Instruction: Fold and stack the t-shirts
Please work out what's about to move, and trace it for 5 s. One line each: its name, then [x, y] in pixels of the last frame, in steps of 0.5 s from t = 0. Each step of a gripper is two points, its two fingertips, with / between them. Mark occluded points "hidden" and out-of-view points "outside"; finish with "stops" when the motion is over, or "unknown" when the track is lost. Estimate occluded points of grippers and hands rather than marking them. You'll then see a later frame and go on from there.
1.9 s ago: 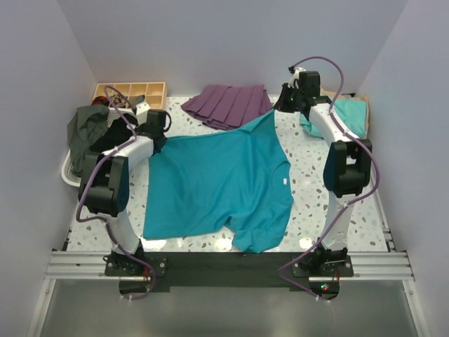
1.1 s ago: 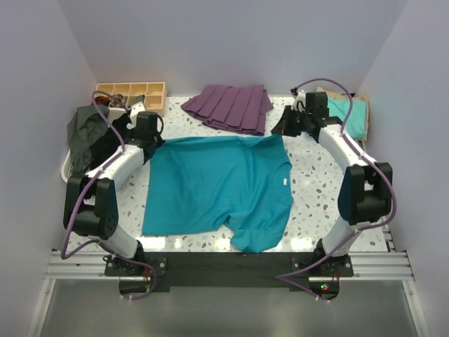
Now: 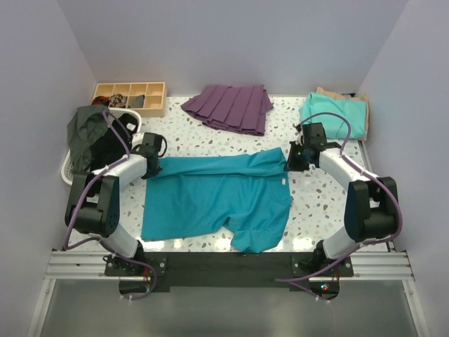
robot's left gripper: [147, 174]/[148, 174] [141, 176]/[153, 171] [161, 155]/[172, 151] [164, 161]/[175, 157] [161, 164]/[171, 160] [165, 156]/[177, 152] [174, 141]/[189, 136] [169, 148]/[185, 144] [159, 163]/[174, 159] [157, 186]/[171, 181] [159, 199]/[172, 194]
robot's right gripper: [285, 169]/[285, 169] [282, 168]/[291, 170] [272, 157]/[279, 158] [268, 152]/[272, 153] [277, 157]/[281, 158] [275, 148]/[287, 151] [257, 130]/[273, 134] [260, 147]/[277, 149] [271, 163]/[290, 164] [270, 189]/[289, 190] [265, 203]/[282, 205]

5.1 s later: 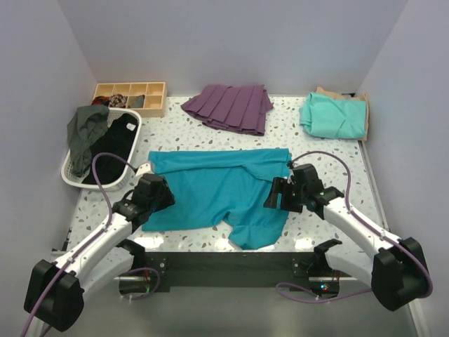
teal t-shirt: [220, 193] [220, 193] [221, 192] [227, 195] [234, 197] [235, 198] [235, 198] [235, 195] [235, 187] stops
robot's left gripper: [160, 201]/[173, 196] [160, 205]/[173, 200] [161, 203]/[174, 199] [160, 200]/[174, 196] [159, 202]/[173, 198] [159, 203]/[173, 199] [167, 173]/[182, 169] [178, 172]/[192, 169] [179, 158]/[192, 155] [175, 141]/[190, 138] [165, 184]/[180, 179]
robot's right gripper: [264, 205]/[280, 207] [266, 208]/[284, 213] [276, 205]/[294, 211] [258, 206]/[275, 211] [273, 208]/[293, 216] [273, 195]/[296, 199] [264, 173]/[286, 175] [264, 174]/[285, 177] [260, 159]/[281, 161] [260, 152]/[282, 151] [259, 206]/[280, 206]

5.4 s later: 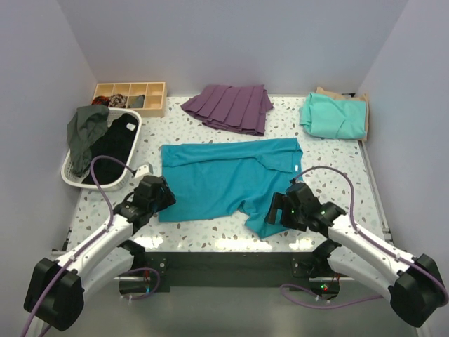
robot's left gripper: [160, 201]/[173, 195] [158, 208]/[171, 202] [158, 208]/[170, 202] [164, 205]/[164, 205] [164, 206]/[170, 203] [173, 222]/[181, 219] [166, 227]/[174, 222] [168, 231]/[173, 229] [174, 226]/[174, 226] [174, 216]/[174, 216] [168, 214]/[168, 214]
robot's right gripper: [265, 220]/[286, 225] [274, 223]/[293, 230] [284, 225]/[284, 225] [297, 219]/[297, 219] [291, 219]/[300, 221] [288, 221]/[300, 225] [288, 223]/[303, 228] [289, 226]/[304, 231] [287, 232]/[300, 237] [292, 223]/[292, 223] [302, 212]/[302, 212]

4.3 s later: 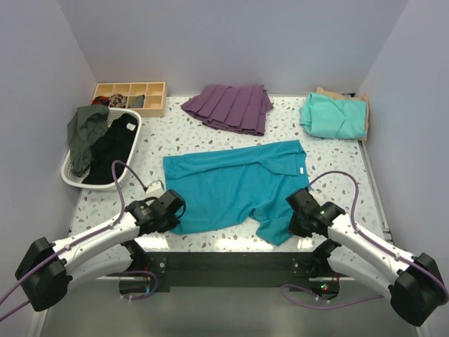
robot's left gripper: [173, 223]/[173, 223] [169, 214]/[169, 214] [166, 213]/[166, 213] [174, 203]/[174, 203] [173, 196]/[173, 196] [174, 213]/[174, 213] [164, 226]/[172, 224] [165, 234]/[173, 232] [171, 234]/[177, 233] [175, 233]/[175, 233] [178, 219]/[178, 219]
robot's right gripper: [291, 232]/[291, 232] [299, 216]/[299, 216] [303, 208]/[303, 208] [296, 197]/[296, 197] [294, 184]/[294, 184] [292, 198]/[292, 198] [293, 204]/[293, 204] [294, 204]/[294, 204] [294, 204]/[294, 204] [296, 206]/[296, 206] [299, 214]/[299, 214]

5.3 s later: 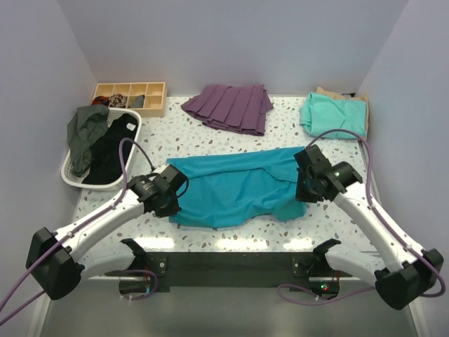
teal t-shirt: [239, 187] [240, 185] [241, 181] [238, 178] stops
robot's left gripper: [173, 213]/[173, 213] [171, 203]/[171, 203] [172, 194]/[172, 194] [169, 180]/[170, 180] [170, 174]/[177, 172] [169, 175]/[177, 173] stops
robot's right gripper: [300, 198]/[300, 198] [297, 191]/[297, 191] [298, 178]/[301, 178] [292, 173]/[304, 173] [280, 204]/[291, 207] [276, 199]/[284, 202] [280, 191]/[280, 191] [277, 184]/[286, 187] [269, 183]/[279, 186] [274, 179]/[274, 179] [266, 167]/[276, 169]

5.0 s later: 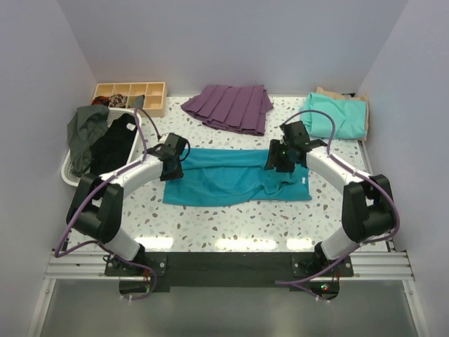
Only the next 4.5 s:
robot's right gripper: [265, 168]/[275, 170] [265, 182]/[273, 181] [263, 189]/[271, 187] [268, 192]/[268, 192] [265, 172]/[265, 172] [264, 165]/[271, 163] [271, 171]/[279, 170] [267, 184]/[275, 183] [268, 178]/[276, 177] [265, 159]/[274, 158]

